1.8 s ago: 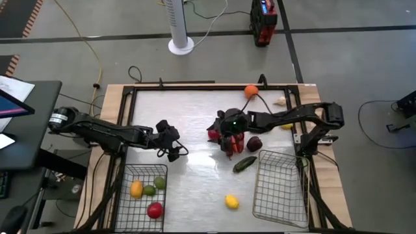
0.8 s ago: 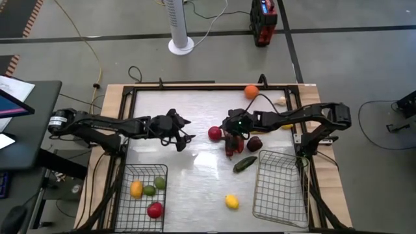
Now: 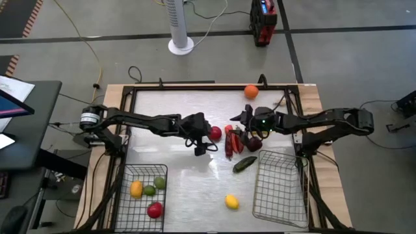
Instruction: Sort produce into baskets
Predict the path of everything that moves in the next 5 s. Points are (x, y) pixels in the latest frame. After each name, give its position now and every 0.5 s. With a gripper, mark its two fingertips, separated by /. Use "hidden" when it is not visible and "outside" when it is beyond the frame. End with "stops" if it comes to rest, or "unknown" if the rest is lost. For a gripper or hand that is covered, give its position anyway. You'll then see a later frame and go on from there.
red apple: (214, 133) (215, 133) (215, 133) (215, 134) (215, 134) (208, 136) (183, 150) (158, 165) (148, 172) (144, 179) (143, 179)
robot's left gripper: (212, 130)/(214, 143) (216, 131)/(218, 144) (218, 123)/(221, 137) (217, 125)/(219, 140) (216, 127)/(218, 141) (212, 121)/(213, 134) (197, 146)/(196, 159) (160, 161)/(163, 175) (143, 167)/(150, 179) (144, 167)/(153, 182) (166, 169)/(168, 186)
robot's right gripper: (228, 130)/(230, 120) (229, 130)/(232, 120) (229, 130)/(232, 120) (230, 131)/(232, 120) (230, 131)/(232, 120) (230, 131)/(232, 120) (230, 131)/(232, 120) (230, 130)/(232, 120) (230, 128)/(233, 118) (232, 130)/(234, 120) (231, 142)/(232, 130)

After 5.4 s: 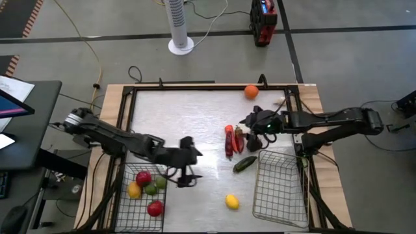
yellow lemon: (232, 201) (232, 201) (232, 201) (231, 202) (230, 203) hidden hidden hidden (151, 184) stops
robot's left gripper: (203, 155)/(202, 175) (228, 168)/(224, 185) (238, 185)/(231, 201) (238, 192)/(231, 208) (239, 197)/(231, 211) (235, 195)/(230, 203) (203, 187)/(200, 197) (168, 178)/(169, 189) (151, 173)/(154, 183) (147, 171)/(152, 185) (169, 167)/(173, 184)
robot's right gripper: (237, 134)/(240, 123) (251, 113)/(256, 103) (258, 113)/(264, 103) (256, 116)/(261, 106) (256, 117)/(261, 107) stops

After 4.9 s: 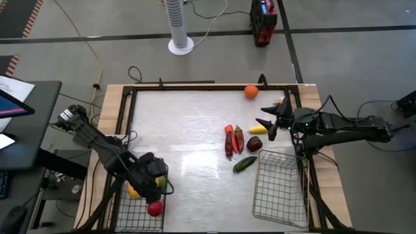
purple sweet potato: (229, 144) (229, 144) (229, 144) hidden hidden hidden (162, 134) stops
orange carrot: (232, 138) (232, 138) (232, 138) (232, 138) (232, 138) (227, 134) (220, 130) stops
robot's left gripper: (163, 172)/(166, 189) (186, 139)/(191, 156) (216, 134)/(216, 150) (229, 137)/(228, 151) (230, 132)/(234, 146) (208, 127)/(210, 140) (193, 120)/(195, 134) (169, 124)/(178, 135) (156, 129)/(167, 136) stops
robot's right gripper: (256, 119)/(261, 109) (252, 123)/(257, 114) (244, 125)/(249, 116) (244, 129)/(247, 119) (242, 120)/(246, 110) (244, 118)/(248, 107) (244, 118)/(248, 107) (243, 117)/(247, 106) (243, 111)/(248, 100) stops

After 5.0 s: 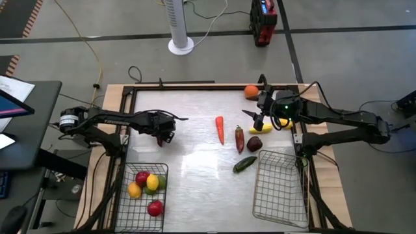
purple sweet potato: (160, 134) (160, 134) (183, 123) (203, 118) (208, 118) (210, 120) (210, 121) (209, 122) (210, 124) (223, 131) (252, 149)
robot's left gripper: (154, 127)/(165, 133) (159, 128)/(167, 133) (178, 123)/(181, 126) (205, 110)/(208, 116) (209, 112)/(211, 119) (210, 114)/(211, 121) (210, 115)/(211, 122) (209, 112)/(211, 123) (206, 110)/(210, 125) (208, 122)/(209, 137) (205, 124)/(206, 139)
robot's right gripper: (242, 110)/(246, 98) (242, 110)/(246, 98) (238, 116)/(241, 104) (219, 121)/(220, 110) (213, 120)/(213, 108) (209, 124)/(207, 112) (208, 121)/(208, 114) (208, 122)/(208, 115) (209, 122)/(209, 115) (216, 125)/(215, 118) (247, 150)/(245, 143)

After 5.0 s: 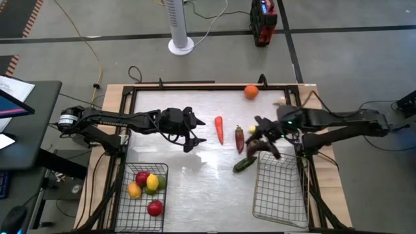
purple sweet potato: (252, 149) (264, 159) (265, 162) stops
robot's left gripper: (205, 124)/(206, 139) (205, 122)/(207, 137) (204, 117)/(207, 132) (205, 121)/(207, 136) (203, 132)/(206, 147) (201, 142)/(202, 157) stops
robot's right gripper: (247, 150)/(245, 143) (263, 156)/(264, 148) (254, 147)/(256, 137) (240, 134)/(245, 127) (219, 133)/(224, 125) (213, 130)/(219, 123) (217, 127)/(224, 120) (213, 127)/(220, 122) (215, 127)/(219, 123) (216, 128)/(218, 126) (217, 123)/(219, 121)

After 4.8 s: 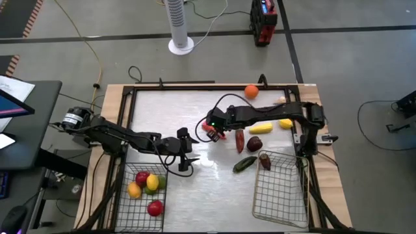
orange carrot: (213, 131) (216, 128) (214, 127) (213, 126) (214, 124) (217, 123) (234, 136) (255, 154) (272, 173) (272, 190) (275, 185)
robot's left gripper: (199, 143)/(200, 158) (200, 142)/(201, 157) (199, 146)/(199, 161) (199, 146)/(199, 161) (198, 145)/(199, 160) (199, 146)/(200, 161) (206, 156)/(204, 172) (206, 156)/(205, 172) (204, 155)/(203, 171) (206, 156)/(204, 172) (201, 150)/(199, 166)
robot's right gripper: (216, 125)/(217, 123) (218, 125)/(220, 123) (210, 124)/(216, 116) (206, 127)/(212, 120) (207, 126)/(210, 122) (210, 123)/(213, 119) (230, 132)/(233, 127) (256, 156)/(259, 151) (272, 171)/(279, 165) (257, 166)/(264, 157) (237, 167)/(238, 156)

